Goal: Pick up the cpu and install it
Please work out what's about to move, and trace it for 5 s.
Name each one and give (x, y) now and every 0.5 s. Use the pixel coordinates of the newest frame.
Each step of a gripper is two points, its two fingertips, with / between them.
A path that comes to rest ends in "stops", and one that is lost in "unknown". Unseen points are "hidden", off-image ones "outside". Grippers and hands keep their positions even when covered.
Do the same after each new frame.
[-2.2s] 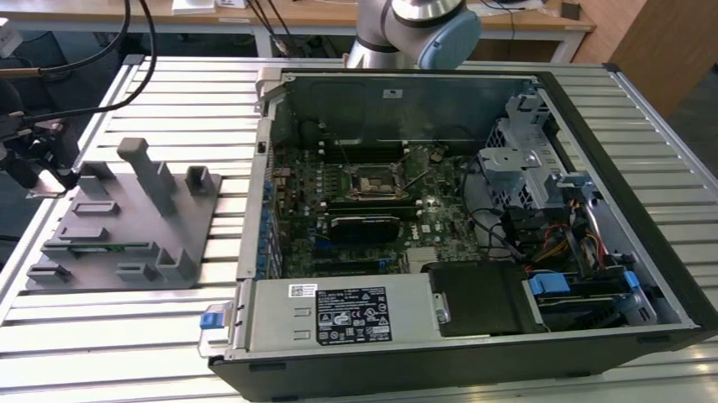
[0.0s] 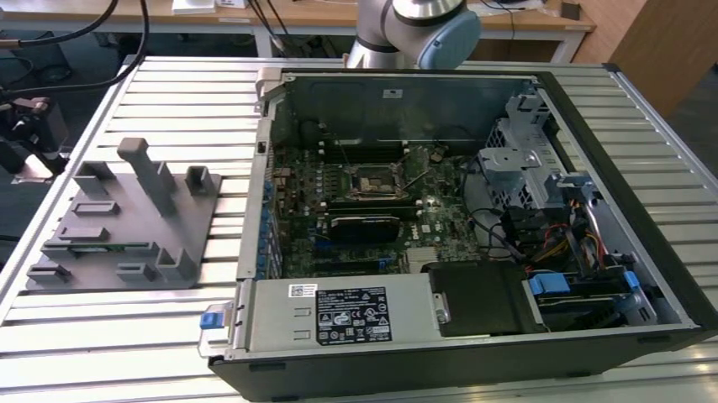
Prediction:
silver square CPU: (33, 170) (29, 166) (24, 160) (19, 154) (14, 148) (9, 142) (3, 134) (0, 129) (0, 125) (0, 122) (0, 119)
gripper: (68, 180)/(32, 180) (64, 175)/(28, 175) (60, 171)/(24, 170) (56, 165)/(19, 165) (52, 160)/(14, 159) (47, 154)/(10, 154) (43, 148)/(5, 147) (38, 141)/outside (35, 137)/outside (33, 134)/outside (30, 130)/outside

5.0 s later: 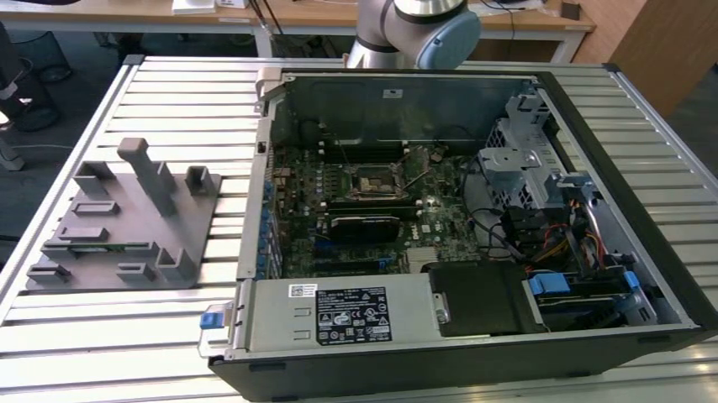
gripper: (30, 130)/outside (25, 124)/outside (20, 118)/outside (14, 111)/outside (8, 103)/outside (4, 98)/outside outside outside outside outside outside

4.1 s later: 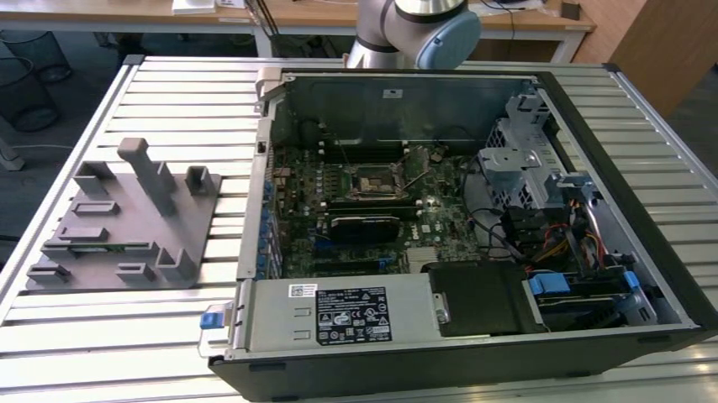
silver square CPU: hidden hidden hidden hidden hidden hidden (19, 50) (42, 52) (62, 54) (79, 56) (95, 57)
gripper: outside outside outside outside (6, 61)/outside (35, 65)/outside (61, 68)/(16, 68) (83, 70)/(38, 70) (101, 72)/(56, 72) (117, 72)/(73, 73) (130, 73)/(86, 73)

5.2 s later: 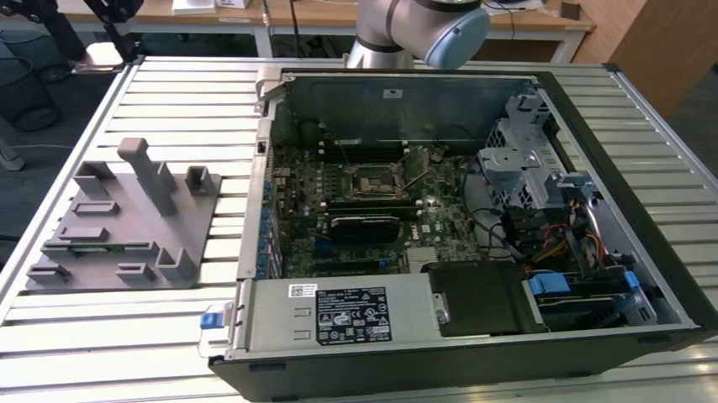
silver square CPU: (101, 57) (113, 58) (124, 60) (135, 61) (145, 62) (155, 63) (166, 64) (182, 65) (199, 66) (215, 67) (237, 74)
gripper: (136, 73)/(92, 74) (150, 74)/(106, 74) (160, 75)/(117, 75) (167, 76)/(124, 76) (175, 77)/(132, 77) (185, 78)/(142, 78) (195, 79)/(153, 79) (207, 80)/(165, 80) (222, 80)/(180, 80) (244, 82)/(202, 82) (266, 85)/(225, 85)

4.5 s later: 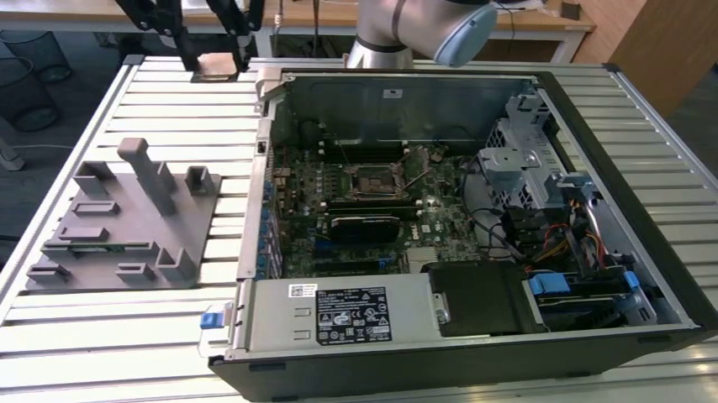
silver square CPU: (215, 67) (237, 74) (258, 80) (279, 86) (300, 93) (320, 98) (340, 102) (353, 106) (362, 109) (372, 109) (381, 110)
gripper: (244, 82)/(202, 82) (266, 85)/(225, 85) (286, 92)/(246, 92) (305, 98)/(266, 99) (323, 105)/(285, 105) (338, 110)/(301, 111) (356, 114)/(320, 114) (371, 116)/(334, 116) (379, 119)/(344, 118) (391, 119)/(356, 119) (395, 120)/(361, 119)

